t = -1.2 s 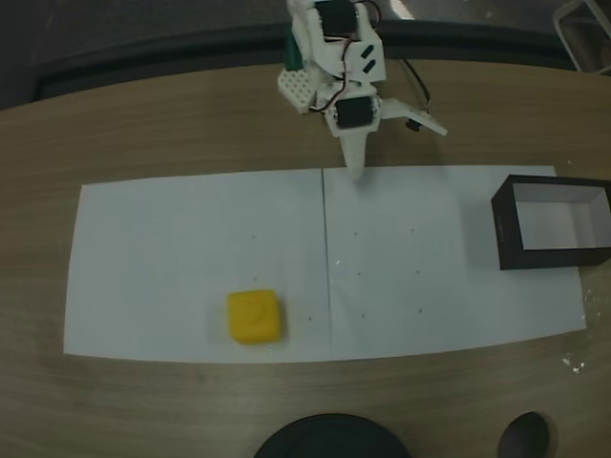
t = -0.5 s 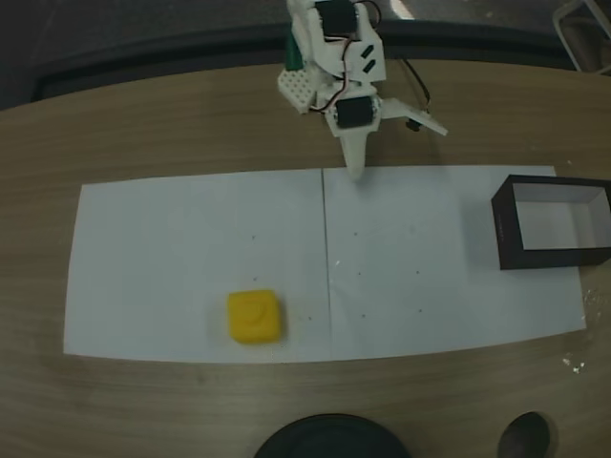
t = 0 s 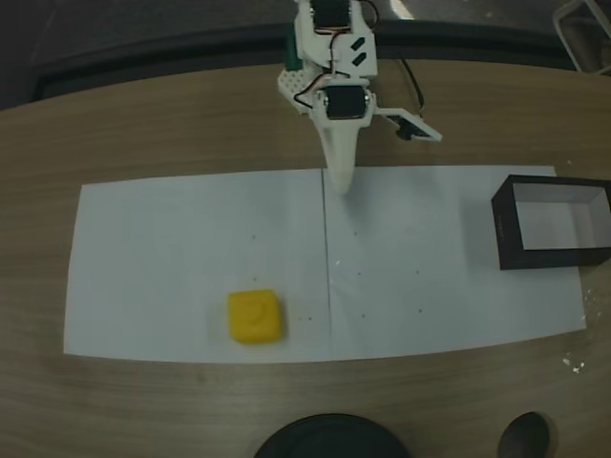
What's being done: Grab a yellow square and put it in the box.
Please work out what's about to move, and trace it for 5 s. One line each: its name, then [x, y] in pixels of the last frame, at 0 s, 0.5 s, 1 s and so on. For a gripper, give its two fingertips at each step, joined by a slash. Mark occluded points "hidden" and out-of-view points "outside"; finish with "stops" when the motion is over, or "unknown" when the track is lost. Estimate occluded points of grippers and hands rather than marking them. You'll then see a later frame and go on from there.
yellow cube: [254, 317] [254, 317] [254, 317] [319, 288] [399, 253] [480, 217] [583, 165] [605, 151] [584, 203] [577, 216] [575, 215]
white robot gripper: [341, 189]/[342, 194] [302, 235]/[301, 246] [263, 282]/[261, 299] [314, 264]/[326, 286] [389, 230]/[418, 258] [463, 196]/[510, 229] [565, 161]/[594, 179] [587, 151]/[609, 163] [587, 150]/[609, 158] outside outside

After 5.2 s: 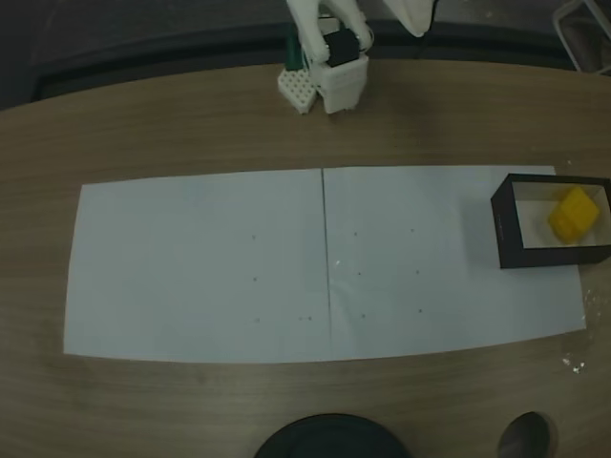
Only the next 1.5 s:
white robot gripper: outside [342, 99]/[343, 106] [341, 139]/[341, 144] [346, 194]/[347, 198]

